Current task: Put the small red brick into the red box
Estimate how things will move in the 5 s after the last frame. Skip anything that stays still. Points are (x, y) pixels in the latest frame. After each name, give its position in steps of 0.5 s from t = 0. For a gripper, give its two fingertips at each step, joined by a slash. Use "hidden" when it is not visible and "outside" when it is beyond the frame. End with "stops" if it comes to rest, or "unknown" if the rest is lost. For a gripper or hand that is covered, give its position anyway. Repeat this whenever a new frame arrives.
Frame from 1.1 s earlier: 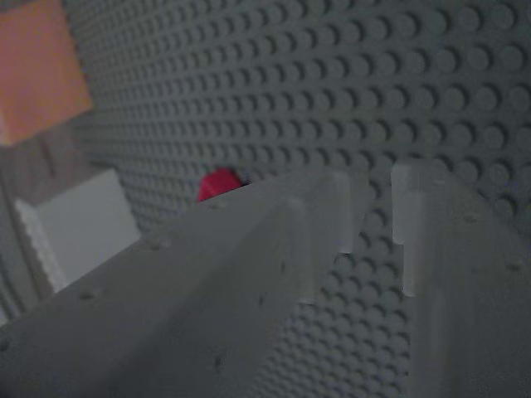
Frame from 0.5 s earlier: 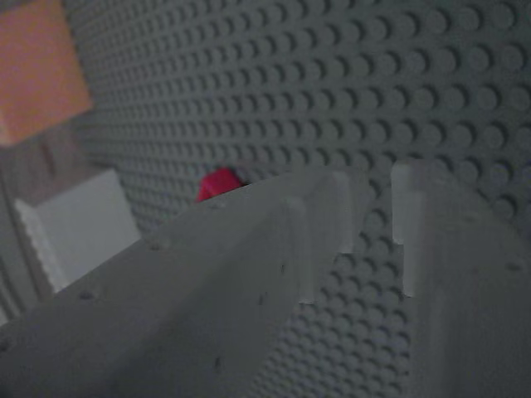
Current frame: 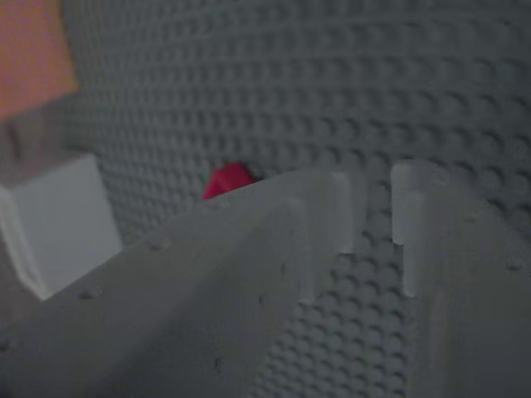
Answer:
small red brick: (231, 189) (214, 101) (223, 87) (248, 121) (273, 155) (315, 204) (317, 215) (326, 219) (332, 219) (331, 219) (336, 202)
gripper: (363, 199)/(393, 199) (352, 198)/(393, 199) (318, 195)/(393, 199) (267, 192)/(393, 199) (217, 189)/(393, 199) (221, 190)/(393, 199) (247, 192)/(393, 199) (268, 193)/(393, 199) (275, 194)/(393, 199) stops

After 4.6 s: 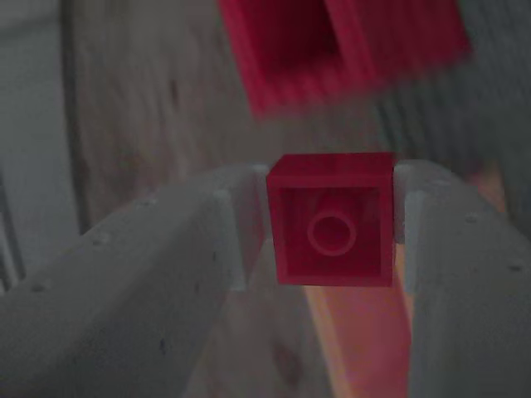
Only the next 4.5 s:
small red brick: (331, 219) (337, 198) (343, 176) (348, 159) hidden hidden hidden hidden hidden hidden
gripper: (275, 194)/(393, 199) (274, 193)/(393, 199) (272, 193)/(393, 199) (282, 193)/(393, 199) (333, 197)/(393, 199) (363, 199)/(393, 199) stops

